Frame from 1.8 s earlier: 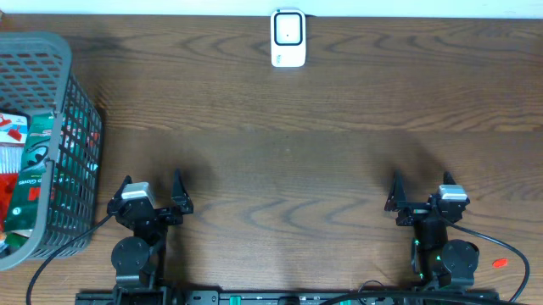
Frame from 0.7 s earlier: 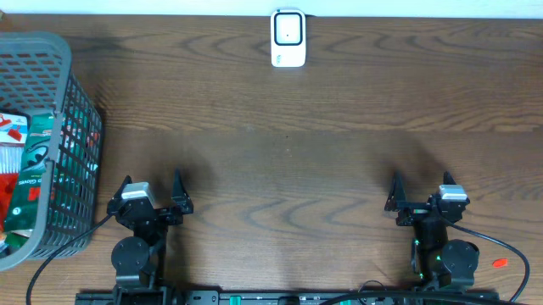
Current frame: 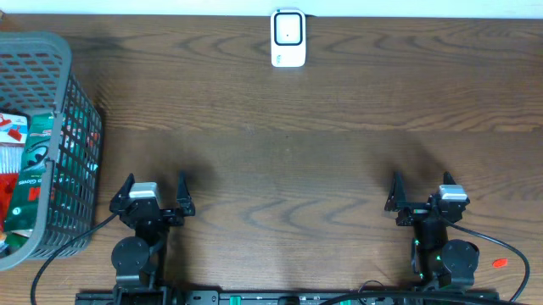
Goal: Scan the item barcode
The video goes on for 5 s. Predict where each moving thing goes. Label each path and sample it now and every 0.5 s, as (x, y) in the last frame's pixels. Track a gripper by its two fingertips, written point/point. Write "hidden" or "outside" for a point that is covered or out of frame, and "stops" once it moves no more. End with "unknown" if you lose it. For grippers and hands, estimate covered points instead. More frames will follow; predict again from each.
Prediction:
robot's left gripper: (137, 175)/(183, 173) (138, 174)/(184, 173) (139, 174)/(185, 173) (134, 169)/(182, 168) (130, 143)/(180, 142) (130, 135)/(180, 136) (108, 91)/(167, 94) (20, 81)/(102, 73) outside/(60, 61) outside/(43, 69) outside/(19, 89)
robot's right gripper: (396, 172)/(442, 173) (396, 172)/(442, 173) (394, 167)/(440, 163) (386, 173)/(429, 169) (384, 175)/(426, 171) (384, 175)/(425, 172) stops

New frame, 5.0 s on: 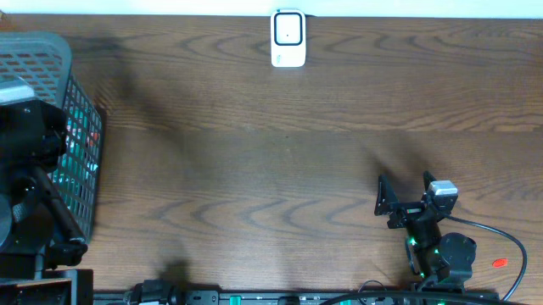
robot's left gripper: outside/(19, 89) outside/(31, 91) outside/(17, 115) outside/(9, 129) outside/(29, 134) (1, 172)/(73, 157) (4, 183)/(70, 169) outside/(25, 147) outside outside outside

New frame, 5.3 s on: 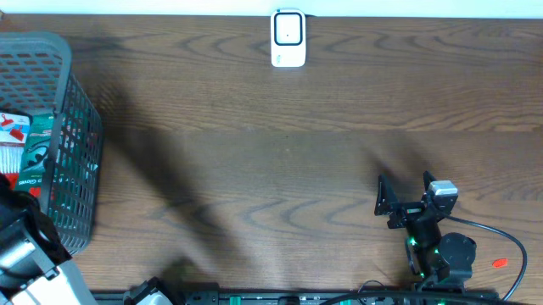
robot's left gripper: outside outside outside outside outside outside outside outside outside outside outside/(23, 173)
robot's right gripper: (381, 176)/(422, 173) (381, 176)/(422, 173) (381, 176)/(422, 173) (381, 176)/(422, 173) (380, 176)/(421, 174) (378, 179)/(418, 178) (377, 181)/(418, 179) (378, 182)/(419, 182) (381, 183)/(421, 184) stops

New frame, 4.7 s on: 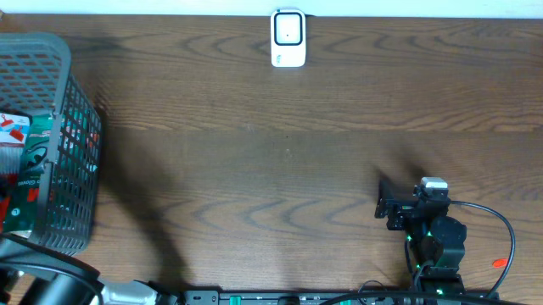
packaged red dustpan and brush: (8, 159) (8, 158) (8, 155) (8, 150) (7, 146) (2, 137) hidden hidden hidden hidden (227, 91)
robot's left gripper: outside/(6, 178) outside/(21, 172) outside/(13, 175) (2, 179)/(12, 172) (3, 175)/(9, 172) outside outside outside outside (157, 58)/(163, 59) (208, 109)/(213, 109)

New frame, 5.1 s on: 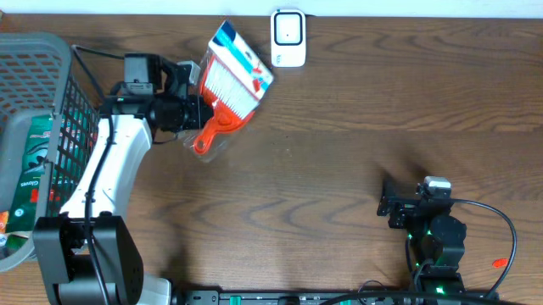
packaged red dustpan and brush: (227, 91) (216, 99) (204, 107) (197, 114) (209, 123) (222, 132) (227, 136) stops
robot's left gripper: (204, 113)/(209, 113) (168, 110)/(175, 111) (181, 110)/(188, 113) (184, 125)/(189, 129) (205, 131)/(216, 139) (210, 134)/(236, 151) (224, 115)/(257, 129) (134, 58)/(191, 61) outside/(43, 56) outside/(8, 81) outside

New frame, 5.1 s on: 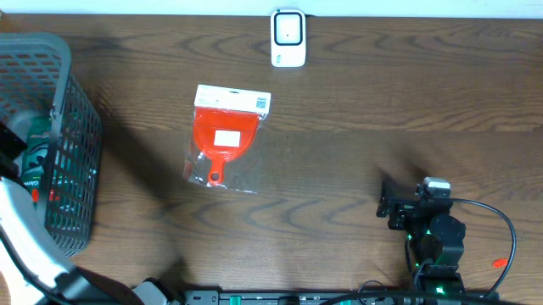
green pack of gloves: (41, 174) (41, 174) (41, 174) (41, 174) (41, 174) (41, 174) (41, 174) (42, 170) (42, 165) (42, 162) (40, 154)
robot's left gripper: outside (3, 184)/(41, 158) (0, 195)/(42, 172) (2, 202)/(41, 177) (19, 206)/(56, 183) (6, 211)/(44, 188) (14, 211)/(49, 186) (28, 201)/(59, 177) (39, 185)/(56, 171) (44, 176)/(54, 168) (29, 158)/(34, 154)

